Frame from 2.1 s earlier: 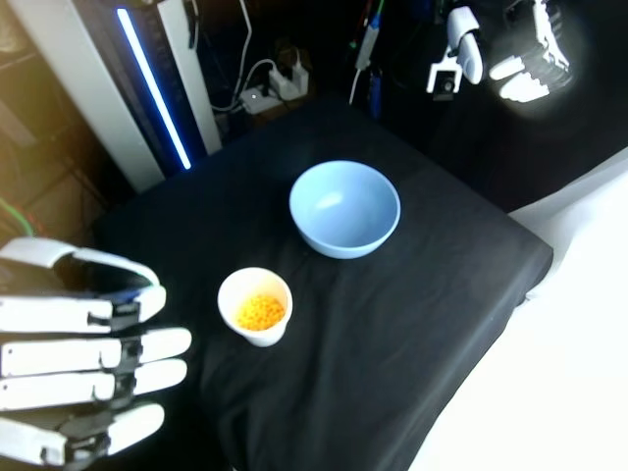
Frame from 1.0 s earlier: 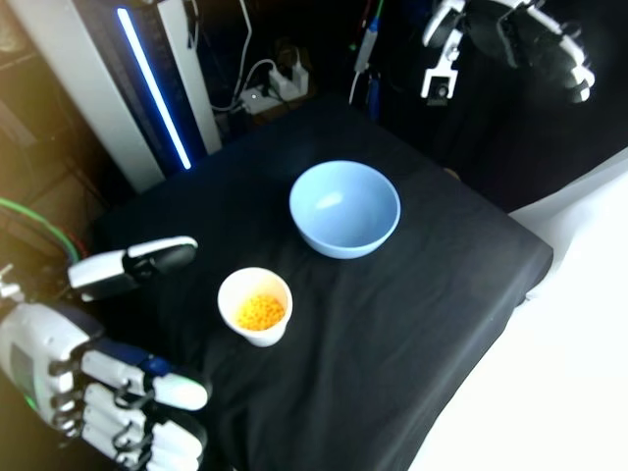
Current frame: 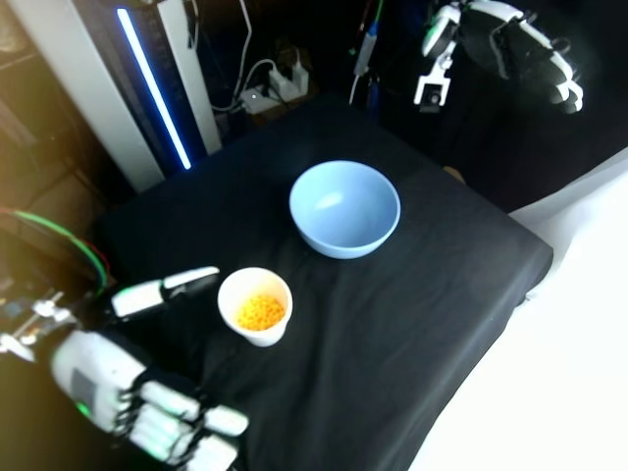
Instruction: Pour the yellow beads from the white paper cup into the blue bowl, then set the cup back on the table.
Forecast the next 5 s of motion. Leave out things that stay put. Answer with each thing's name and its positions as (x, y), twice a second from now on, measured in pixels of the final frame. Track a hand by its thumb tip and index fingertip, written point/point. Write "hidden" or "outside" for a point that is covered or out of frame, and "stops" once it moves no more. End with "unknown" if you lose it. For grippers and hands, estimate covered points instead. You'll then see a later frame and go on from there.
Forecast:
white paper cup: (255, 307) (255, 307) (255, 307) (255, 307) (258, 304) (257, 307) (254, 311) (263, 294) (289, 269) (315, 244) (331, 229)
left robot hand: (218, 272)/(246, 424) (234, 263)/(284, 399) (251, 255)/(321, 374) (257, 267)/(320, 359) (257, 283)/(300, 337) (253, 289)/(293, 336) (247, 294)/(296, 340) (253, 282)/(315, 324) (271, 262)/(333, 293) (290, 242)/(352, 263) (303, 227)/(363, 237)
right robot hand: (425, 55)/(579, 108) (424, 58)/(578, 111) (423, 61)/(578, 114) (421, 64)/(575, 117) (418, 67)/(571, 123) (420, 68)/(569, 125) (420, 70)/(564, 130) (420, 73)/(560, 135) (417, 80)/(552, 141) (414, 86)/(545, 148) (413, 89)/(543, 152)

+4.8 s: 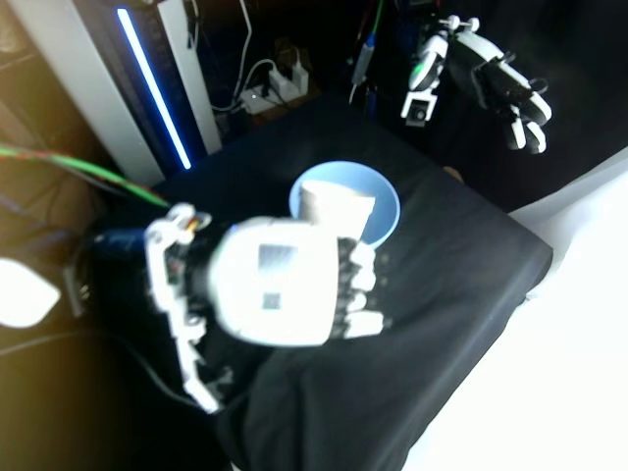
white paper cup: (330, 231) (333, 227) (339, 218) (335, 221) (331, 225) (331, 231) (332, 221) (336, 209) (335, 204) (330, 220) (296, 254)
left robot hand: (301, 230)/(362, 243) (305, 224)/(365, 230) (308, 214)/(367, 211) (304, 225)/(365, 214) (300, 235)/(363, 219) (301, 240)/(364, 225) (301, 233)/(363, 218) (305, 222)/(368, 207) (301, 209)/(370, 198) (286, 212)/(372, 235) (266, 246)/(347, 291)
right robot hand: (412, 88)/(542, 151) (413, 89)/(545, 152) (412, 92)/(540, 156) (408, 94)/(532, 158) (400, 97)/(524, 161) (395, 102)/(517, 167) (392, 105)/(513, 170) (390, 107)/(510, 171) (391, 106)/(512, 172) (396, 107)/(516, 172) (399, 107)/(516, 172)

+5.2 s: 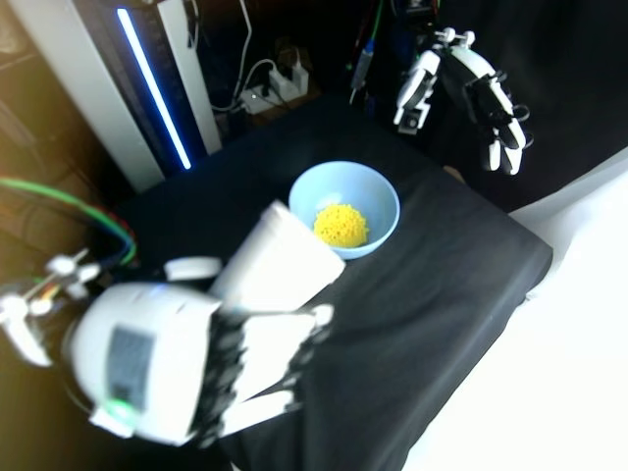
white paper cup: (275, 269) (234, 315) (234, 331) (239, 344) (242, 341) (242, 342) (243, 342) (243, 344) (278, 338) (288, 311) (290, 285)
left robot hand: (257, 265)/(330, 311) (234, 298)/(289, 362) (238, 307)/(279, 368) (247, 314)/(284, 376) (249, 312)/(288, 372) (250, 314)/(297, 413) (252, 314)/(300, 429) (251, 314)/(301, 430) (266, 294)/(298, 446) (261, 282)/(284, 451) (245, 271)/(264, 450)
right robot hand: (399, 107)/(515, 172) (399, 109)/(513, 174) (396, 113)/(510, 176) (394, 115)/(506, 177) (393, 112)/(501, 178) (392, 113)/(498, 180) (392, 114)/(497, 181) (392, 114)/(496, 182) (392, 114)/(498, 182) (393, 113)/(499, 181) (397, 107)/(505, 176)

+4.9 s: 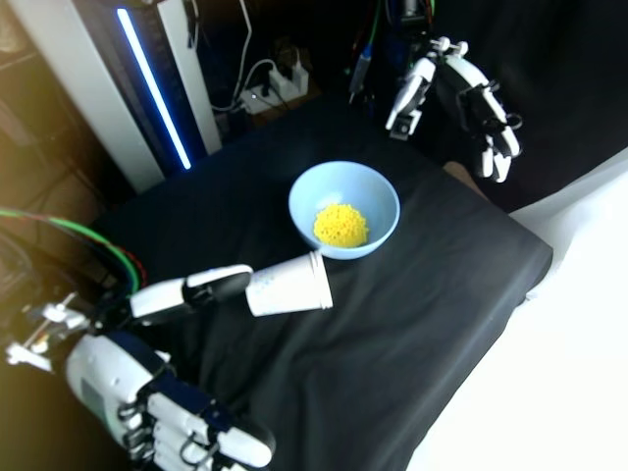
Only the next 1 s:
left robot hand: (251, 274)/(270, 452) (219, 260)/(240, 438) (194, 242)/(210, 405)
right robot hand: (394, 113)/(500, 181) (409, 83)/(524, 160) (422, 38)/(558, 102)

